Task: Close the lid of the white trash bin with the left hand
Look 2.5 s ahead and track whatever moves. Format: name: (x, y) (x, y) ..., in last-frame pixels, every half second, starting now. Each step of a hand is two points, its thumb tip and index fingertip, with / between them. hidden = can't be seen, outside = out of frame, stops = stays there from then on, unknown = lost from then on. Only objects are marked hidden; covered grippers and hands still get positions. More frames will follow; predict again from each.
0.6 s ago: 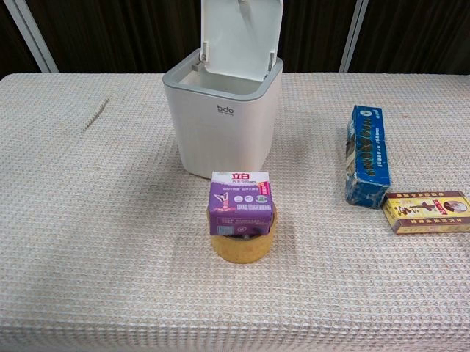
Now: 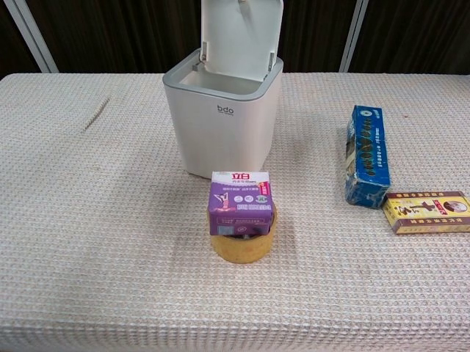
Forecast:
white trash bin lid: (240, 35) (240, 35) (234, 41) (223, 67) (224, 72) (224, 72)
left robot hand: outside outside outside (238, 71)/(254, 39) (221, 80)/(240, 45) outside

